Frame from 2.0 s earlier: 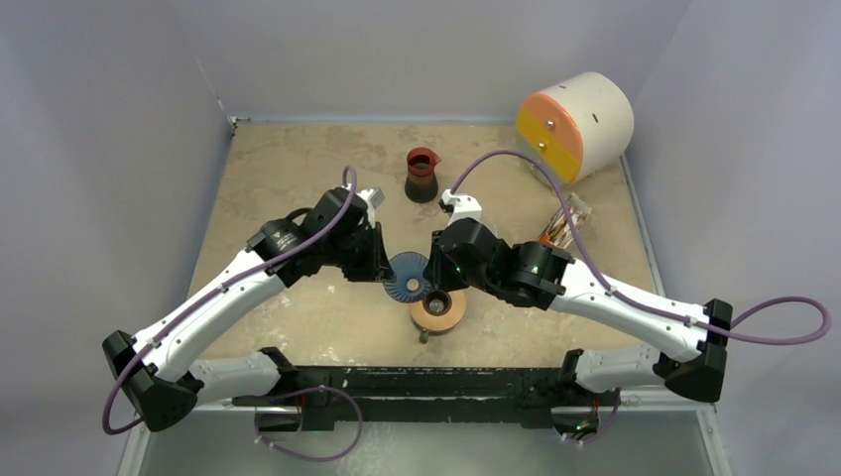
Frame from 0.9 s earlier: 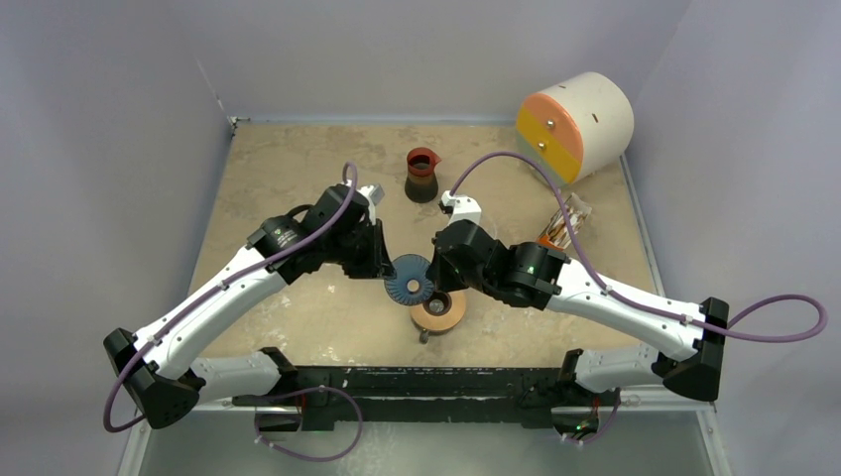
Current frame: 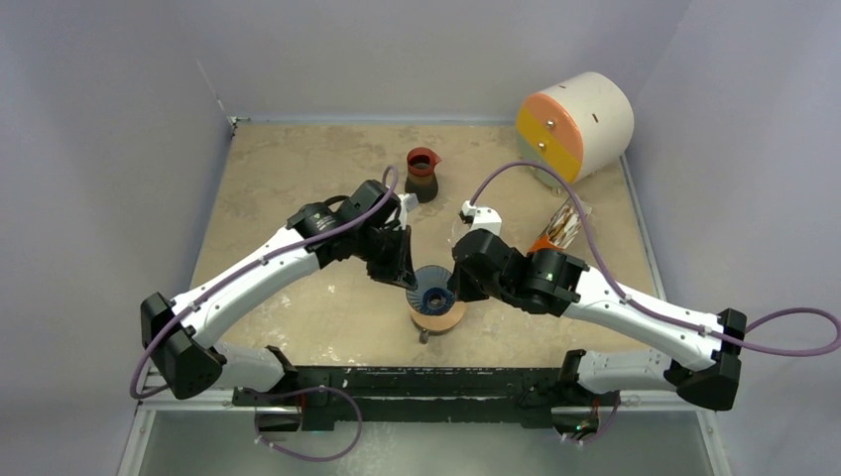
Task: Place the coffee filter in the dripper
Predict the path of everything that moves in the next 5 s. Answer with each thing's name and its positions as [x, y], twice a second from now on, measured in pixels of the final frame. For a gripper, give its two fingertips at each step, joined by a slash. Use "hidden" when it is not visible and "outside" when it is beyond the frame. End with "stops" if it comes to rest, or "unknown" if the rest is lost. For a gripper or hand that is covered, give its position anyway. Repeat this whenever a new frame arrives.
robot's left gripper: [414, 285]/[415, 285] [416, 284]/[418, 285] [417, 285]/[419, 285] [419, 287]/[421, 287] [420, 288]/[422, 288] [420, 289]/[422, 289] [420, 289]/[422, 289] [419, 287]/[424, 287] [412, 282]/[423, 284] [409, 267]/[427, 270] [367, 236]/[397, 241]
robot's right gripper: [451, 284]/[451, 284] [453, 285]/[453, 285] [454, 287]/[454, 287] [456, 290]/[456, 290] [456, 291]/[456, 291] [454, 293]/[454, 293] [454, 292]/[454, 292] [453, 296]/[458, 296] [450, 294]/[464, 294] [454, 277]/[474, 276] [481, 255]/[510, 253]

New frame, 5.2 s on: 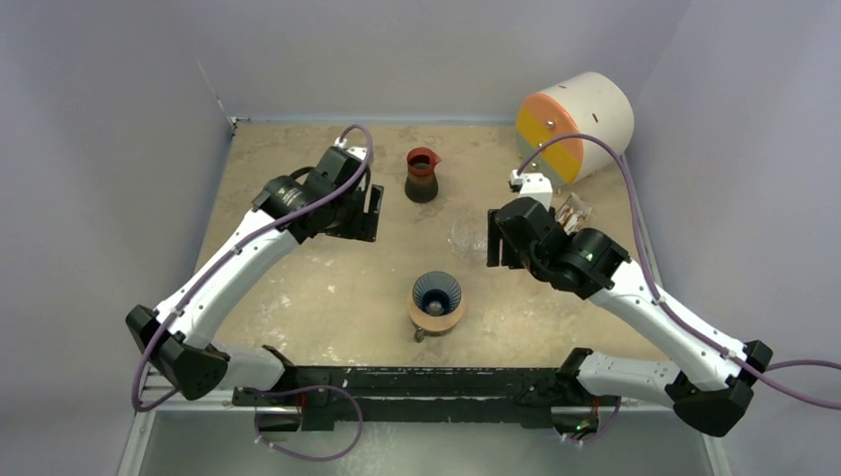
white paper coffee filter: [568, 221] hidden [568, 221] [568, 221] [568, 221] [568, 221] [567, 221] [566, 221] [568, 217] [572, 208] [566, 197]
robot's left gripper: [340, 227]/[373, 233] [323, 237]/[357, 245] stops
robot's right gripper: [493, 246]/[525, 244] [532, 228]/[564, 231] [566, 213]/[584, 219] [573, 212]/[584, 216] [573, 215]/[581, 219] [574, 216]/[579, 218] [575, 217]/[575, 217] [573, 212]/[573, 212] [574, 202]/[574, 202] [583, 181]/[583, 181] [582, 175]/[582, 175]

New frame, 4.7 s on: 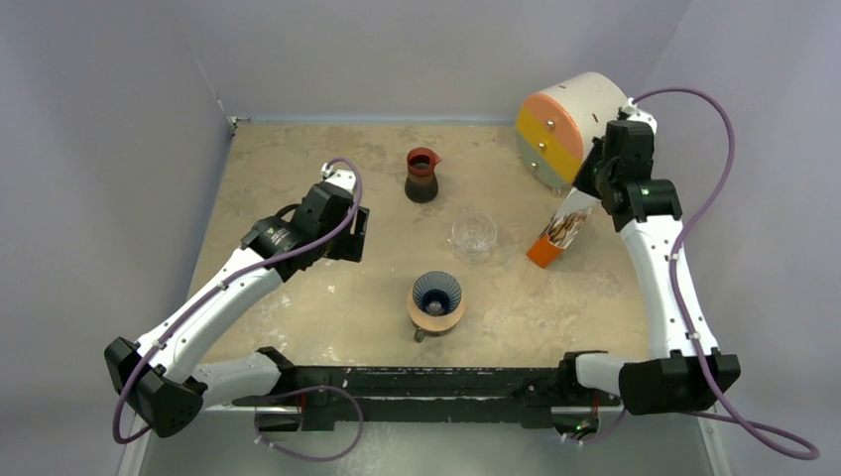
white paper coffee filter: [574, 204] [557, 193] [514, 187] [478, 184] [446, 186] [425, 200] [420, 206] [419, 210] [422, 220] [429, 234] [431, 252]
robot's left gripper: [324, 239]/[356, 246] [326, 240]/[358, 247] [348, 238]/[381, 243] [397, 246]/[416, 241] [421, 237]/[421, 226] [422, 225]/[414, 217] [418, 222]/[414, 219] [417, 222]/[417, 221] [419, 227]/[419, 227] [427, 245]/[427, 245] [425, 266]/[424, 267]
robot's right gripper: [584, 177]/[584, 177] [571, 170]/[571, 170] [526, 160]/[526, 160] [497, 168]/[497, 168] [464, 171]/[464, 171] [440, 184]/[440, 184] [450, 199]/[450, 199] [454, 208]/[454, 208] [457, 224]/[462, 216] [483, 241]/[498, 226] [475, 257]/[487, 240]

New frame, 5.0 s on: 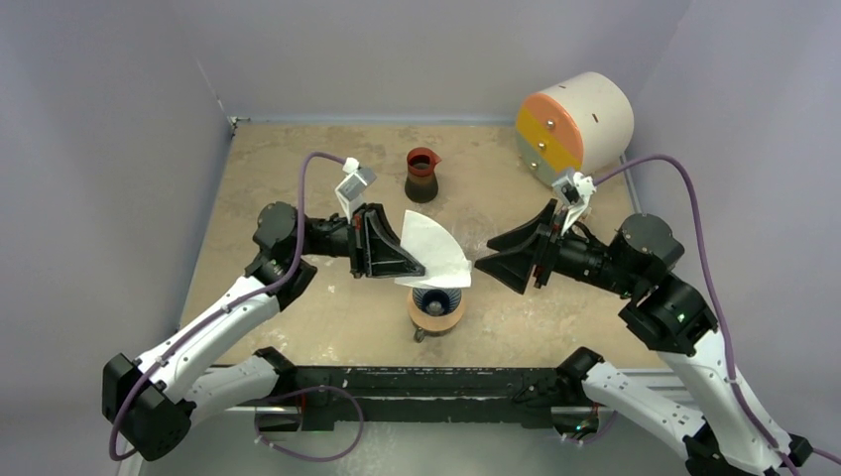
white paper coffee filter: [431, 254] [425, 269] stops
robot's right gripper: [475, 259]/[485, 241] [465, 273]/[466, 262] [462, 274]/[463, 265] stops

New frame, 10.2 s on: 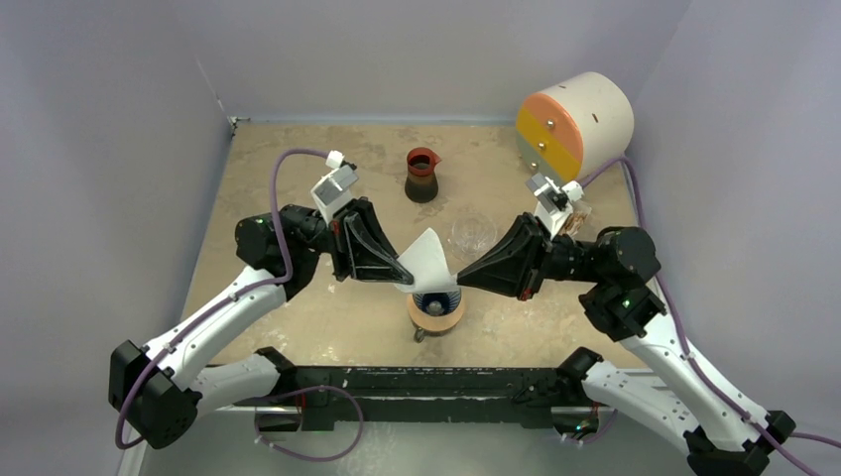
white paper coffee filter: [426, 266] [427, 264] [432, 254] [432, 258] [434, 258] [435, 254] [434, 255] [435, 252] [439, 251] [446, 249] [434, 264]
robot's left gripper: [413, 275]/[412, 277] [418, 271]/[417, 272] [422, 258]/[422, 259] [420, 254]/[420, 255] [420, 255]/[420, 257] [423, 252]/[422, 253] [419, 254]/[419, 255] [418, 257]/[418, 258] [412, 247]/[415, 259] [400, 242]/[408, 255] [386, 250]/[394, 259]
robot's right gripper: [457, 276]/[457, 276] [454, 276]/[454, 276] [455, 279]/[455, 279] [454, 279]/[454, 279] [454, 280]/[454, 276] [452, 279]/[451, 272] [446, 272]/[446, 268] [439, 263]/[439, 263] [448, 262]/[448, 262] [457, 262]/[457, 262] [449, 278]/[449, 278]

